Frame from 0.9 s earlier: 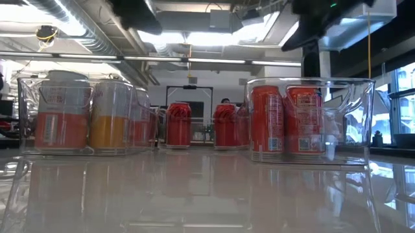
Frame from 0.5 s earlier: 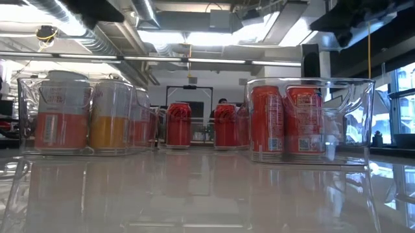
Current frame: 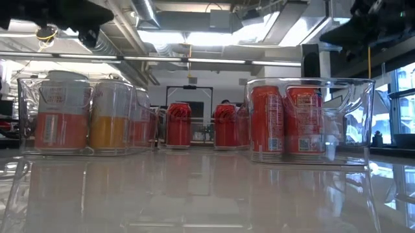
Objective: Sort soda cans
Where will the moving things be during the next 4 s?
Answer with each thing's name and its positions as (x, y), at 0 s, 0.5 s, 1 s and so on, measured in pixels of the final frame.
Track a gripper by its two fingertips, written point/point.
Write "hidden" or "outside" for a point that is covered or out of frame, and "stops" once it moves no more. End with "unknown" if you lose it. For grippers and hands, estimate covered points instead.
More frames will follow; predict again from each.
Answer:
robot's left gripper: (112, 15)/(111, 14) (107, 32)/(106, 31) (107, 55)/(106, 54) (108, 59)/(107, 58) stops
robot's right gripper: (320, 39)/(320, 39) (324, 65)/(323, 66) (319, 70)/(318, 70) (317, 76)/(317, 77) stops

